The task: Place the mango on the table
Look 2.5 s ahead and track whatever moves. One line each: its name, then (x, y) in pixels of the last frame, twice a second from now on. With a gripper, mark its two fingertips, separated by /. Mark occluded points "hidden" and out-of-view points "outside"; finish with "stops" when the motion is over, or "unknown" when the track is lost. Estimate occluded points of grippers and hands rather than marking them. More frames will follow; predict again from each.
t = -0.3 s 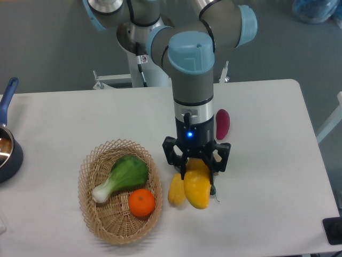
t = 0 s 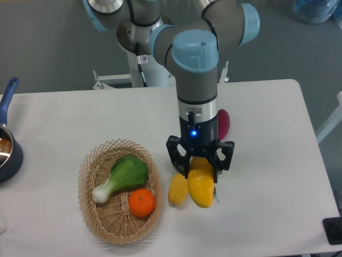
yellow mango: (201, 182) (209, 196) (216, 210) (214, 221) (211, 224) (211, 224)
gripper: (208, 180)/(196, 179) (215, 180)/(203, 178) (224, 207)/(213, 204) (221, 218)/(210, 214) (219, 219)/(205, 215) (227, 221)/(199, 212)

